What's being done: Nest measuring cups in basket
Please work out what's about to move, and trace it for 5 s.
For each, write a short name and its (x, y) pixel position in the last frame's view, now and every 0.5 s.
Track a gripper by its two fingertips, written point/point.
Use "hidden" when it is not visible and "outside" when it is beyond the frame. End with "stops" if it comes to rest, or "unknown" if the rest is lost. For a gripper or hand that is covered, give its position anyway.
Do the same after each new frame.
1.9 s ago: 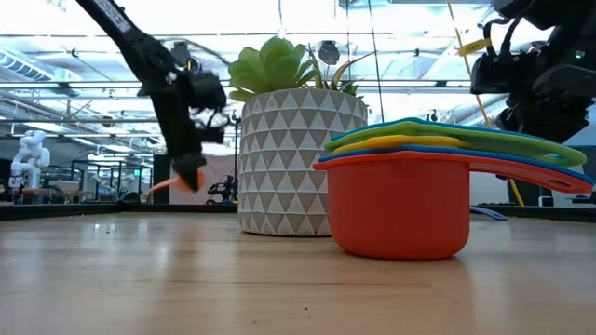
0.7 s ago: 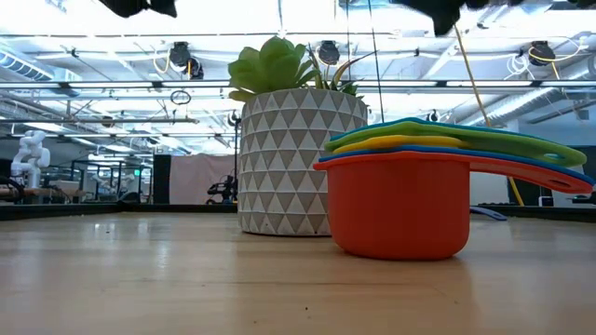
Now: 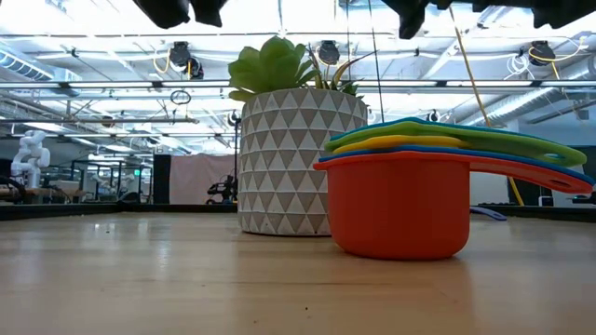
orange measuring cup: hidden hidden hidden hidden hidden hidden hidden (469, 2) (460, 31) (451, 60) (442, 88)
robot's right gripper: outside outside outside outside outside outside (453, 17)/(453, 17) (478, 3)/(478, 3) (490, 42)/(490, 42) (502, 85)/(502, 85) (494, 121)/(494, 121)

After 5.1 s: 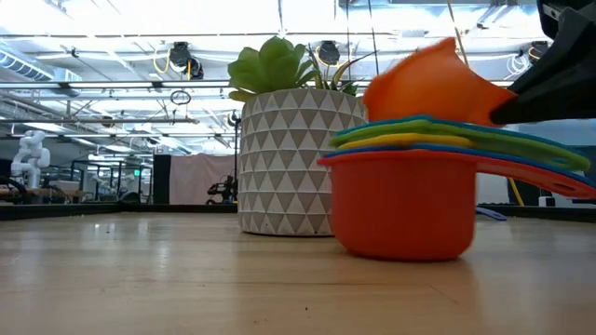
red measuring cup: (420, 200) (436, 201) (448, 201) stops
blue measuring cup: (433, 174) (444, 172) (455, 171) stops
yellow measuring cup: (411, 159) (430, 155) (442, 154) stops
green measuring cup: (447, 146) (453, 140) (463, 140) stops
teal measuring cup: (438, 135) (448, 130) (459, 128) stops
orange measuring cup: (438, 91) (428, 77) (451, 100) (447, 120) (439, 120) stops
robot's left gripper: outside outside outside outside outside outside outside outside outside (253, 10)/(249, 4) (256, 8)/outside
robot's right gripper: (493, 124)/(493, 124) (485, 107)/(485, 107) (508, 152)/(506, 149) (518, 161)/(497, 138) (530, 88)/(503, 70) (511, 134)/(510, 122) (458, 134)/(461, 130) (430, 152)/(433, 151) (437, 189)/(442, 188) (437, 197)/(444, 196) (447, 211)/(454, 209)

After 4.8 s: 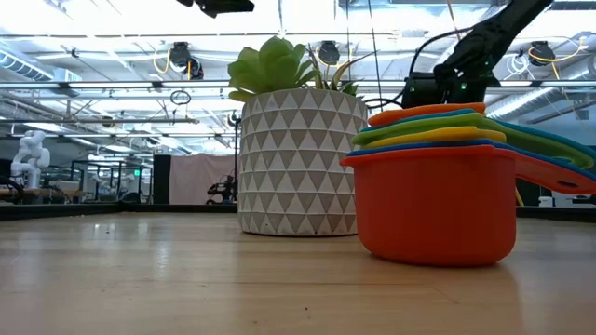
red measuring cup: (444, 202) (444, 202) (444, 202) (443, 202) (439, 200) (435, 198) (430, 197) (425, 202) stops
blue measuring cup: (453, 172) (453, 172) (453, 172) (452, 172) (449, 170) (445, 169) (441, 168) (436, 172) stops
yellow measuring cup: (438, 154) (438, 154) (438, 154) (437, 154) (433, 152) (429, 150) (424, 150) (415, 154) stops
green measuring cup: (461, 140) (461, 140) (461, 140) (460, 139) (458, 138) (455, 138) (452, 137) (444, 139) stops
teal measuring cup: (457, 129) (457, 129) (457, 129) (457, 129) (454, 127) (450, 126) (446, 125) (436, 128) stops
orange measuring cup: (438, 120) (438, 120) (438, 120) (437, 120) (434, 117) (432, 115) (426, 114) (413, 118) stops
purple measuring cup: hidden hidden hidden hidden hidden hidden (475, 90) (475, 100) (474, 115) (470, 103) (470, 103)
robot's left gripper: (255, 8)/(249, 1) (257, 6)/outside (257, 7)/outside (259, 16)/(256, 8) (259, 8)/outside outside outside stops
robot's right gripper: (440, 204)/(447, 203) (454, 221)/(459, 219) (453, 211)/(453, 211) (437, 122)/(437, 122) (469, 38)/(469, 38) (461, 59)/(461, 59) (469, 93)/(455, 93) (471, 79)/(417, 83) (455, 88)/(405, 92) (463, 95)/(411, 100) outside

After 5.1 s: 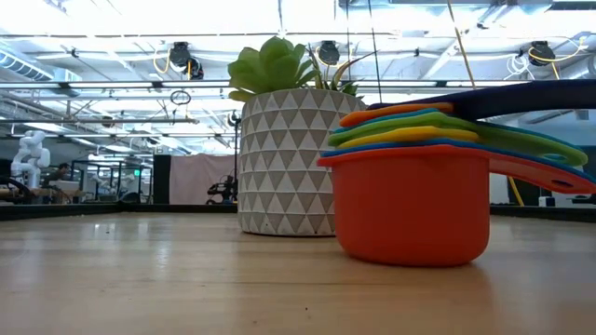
purple measuring cup: (470, 103) (470, 103) (470, 117) (450, 114) (433, 112) stops
robot's left gripper: outside outside outside outside outside outside (237, 113)/(235, 101) (250, 151)/(254, 146) (268, 155)/(277, 153) (275, 150)/(281, 149) (280, 149)/(280, 148)
robot's right gripper: outside outside/(537, 97) (587, 120)/(538, 132) (548, 138)/(523, 138) (530, 40)/(510, 46) (538, 146)/(524, 145) (495, 144)/(488, 144) (497, 154)/(489, 154) (510, 209)/(504, 207) stops

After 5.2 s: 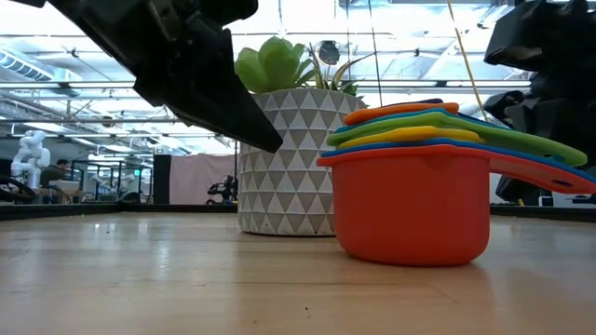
yellow measuring cup: (415, 154) (415, 154) (415, 154) (412, 155) (406, 155) (404, 155) (403, 155) stops
teal measuring cup: (430, 127) (430, 127) (430, 127) (445, 125) (447, 123) stops
orange measuring cup: (415, 118) (415, 118) (415, 118) (423, 116) (437, 117) (440, 116) (442, 115) (450, 111) stops
purple measuring cup: (433, 112) (433, 112) (433, 112) (443, 109) (462, 108) (463, 106) (463, 105) (466, 100) stops
robot's left gripper: (280, 147)/(280, 147) (296, 119)/(296, 119) (293, 118)/(293, 118) (293, 119)/(293, 118) (293, 118)/(293, 118) (293, 118)/(293, 118) (293, 118)/(293, 118) (293, 118)/(293, 118) (293, 118)/(293, 118) (295, 82)/(295, 82) (292, 72)/(292, 72)
robot's right gripper: (502, 208)/(502, 208) (471, 204)/(471, 204) (443, 198)/(443, 198) (489, 199)/(489, 199) (509, 157)/(509, 157) (470, 171)/(470, 171) (526, 178)/(526, 178) (564, 134)/(564, 134) (440, 100)/(440, 100) (420, 141)/(420, 141) (413, 163)/(413, 163)

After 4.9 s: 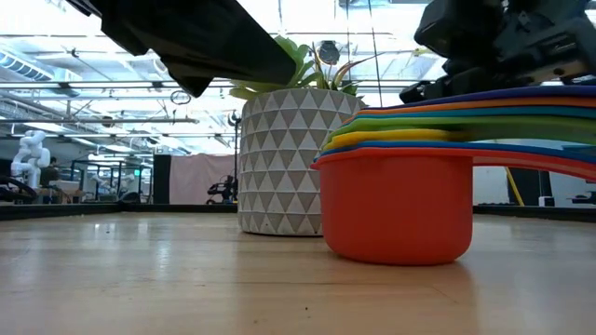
red measuring cup: (413, 201) (413, 201) (413, 201) (416, 201) (430, 201) (431, 201) stops
blue measuring cup: (426, 170) (426, 170) (426, 170) (430, 168) (445, 165) (446, 165) (446, 165) (446, 165) (448, 165) stops
yellow measuring cup: (399, 155) (399, 155) (399, 155) (402, 155) (432, 154) (433, 154) (433, 154) (433, 154) (435, 153) stops
green measuring cup: (442, 134) (442, 134) (442, 134) (445, 131) (455, 121) (456, 121) (456, 121) (456, 121) (456, 121) (449, 121) (449, 121)
teal measuring cup: (449, 119) (449, 119) (449, 119) (451, 116) (459, 102) stops
orange measuring cup: (450, 111) (450, 111) (450, 111) (453, 106) (461, 89) stops
purple measuring cup: (466, 100) (466, 100) (466, 100) (468, 95) (472, 74) (473, 74) (473, 74) (473, 74) (471, 74) (461, 75) (461, 75)
robot's left gripper: (292, 72)/(292, 72) (292, 72)/(292, 72) (293, 71)/(293, 70) (293, 71)/(293, 71) (294, 70)/(294, 69) (289, 67)/(289, 66) (294, 63)/(293, 54) (295, 62)/(293, 53) (305, 41)/(304, 30) (234, 125)/(229, 117) (249, 110)/(245, 97)
robot's right gripper: (418, 165)/(418, 165) (409, 171)/(409, 171) (404, 178)/(404, 178) (417, 188)/(417, 188) (481, 187)/(481, 187) (462, 191)/(462, 191) (462, 190)/(462, 190) (484, 196)/(484, 196) (499, 213)/(499, 213) (542, 208)/(542, 208) (567, 214)/(567, 214)

